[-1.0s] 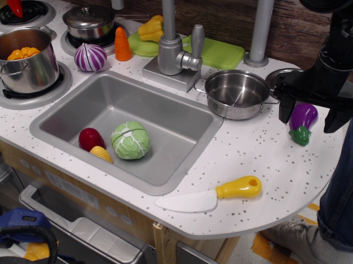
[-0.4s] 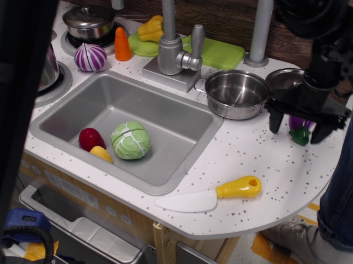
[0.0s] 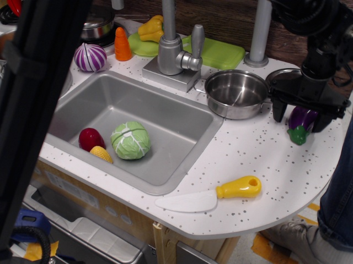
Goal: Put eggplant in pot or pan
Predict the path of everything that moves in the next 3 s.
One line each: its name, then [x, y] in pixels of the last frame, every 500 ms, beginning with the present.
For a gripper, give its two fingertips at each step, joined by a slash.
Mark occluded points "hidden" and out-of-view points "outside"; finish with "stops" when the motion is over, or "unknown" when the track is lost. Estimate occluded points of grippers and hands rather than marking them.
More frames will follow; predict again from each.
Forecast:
purple toy eggplant: [302, 122] [302, 121] [302, 121] [288, 115] [264, 106] [241, 96] [227, 90]
black robot gripper: [277, 121]/[316, 132] [280, 120]/[316, 130] [283, 119]/[316, 129] [271, 112]/[301, 123] [248, 101]/[277, 114] [226, 90]/[253, 105] [212, 84]/[238, 100]

